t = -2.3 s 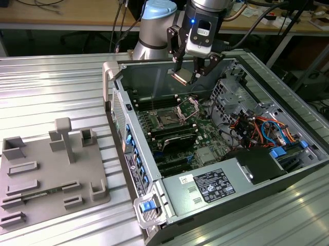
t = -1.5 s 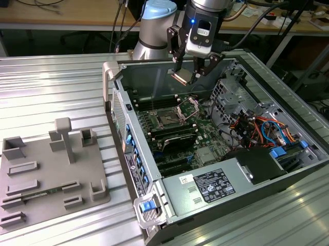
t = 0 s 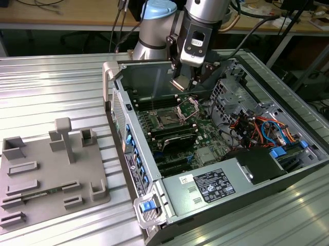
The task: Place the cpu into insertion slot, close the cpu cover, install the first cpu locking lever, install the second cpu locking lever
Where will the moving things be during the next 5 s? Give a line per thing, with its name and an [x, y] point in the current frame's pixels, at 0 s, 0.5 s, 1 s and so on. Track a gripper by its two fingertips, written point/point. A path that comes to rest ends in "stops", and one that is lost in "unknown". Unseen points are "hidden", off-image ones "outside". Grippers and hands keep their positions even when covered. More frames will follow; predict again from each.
square silver CPU: [181, 83] [180, 86] [178, 89] [177, 92] [176, 93] [175, 95] [174, 96] [173, 96] [172, 97] [171, 98] [170, 99]
gripper: [190, 87]/[177, 77] [189, 90]/[177, 80] [188, 94]/[177, 83] [187, 95]/[176, 84] [186, 97]/[177, 86] [184, 99]/[176, 88] [183, 100]/[175, 88] [181, 100]/[174, 89] [180, 101]/[173, 90] [179, 103]/[172, 91] [176, 104]/[170, 92]

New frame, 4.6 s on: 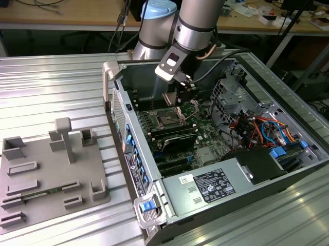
square silver CPU: [171, 98] [170, 100] [169, 101] [168, 103] [168, 105] [168, 106] [168, 108] [168, 110] [168, 113] stops
gripper: [178, 103]/[172, 92] [176, 104]/[170, 93] [176, 105]/[169, 94] [176, 106]/[169, 95] [175, 108]/[169, 97] [175, 110]/[169, 100] [175, 111]/[169, 101] [174, 113]/[169, 103] [174, 116]/[168, 106] stops

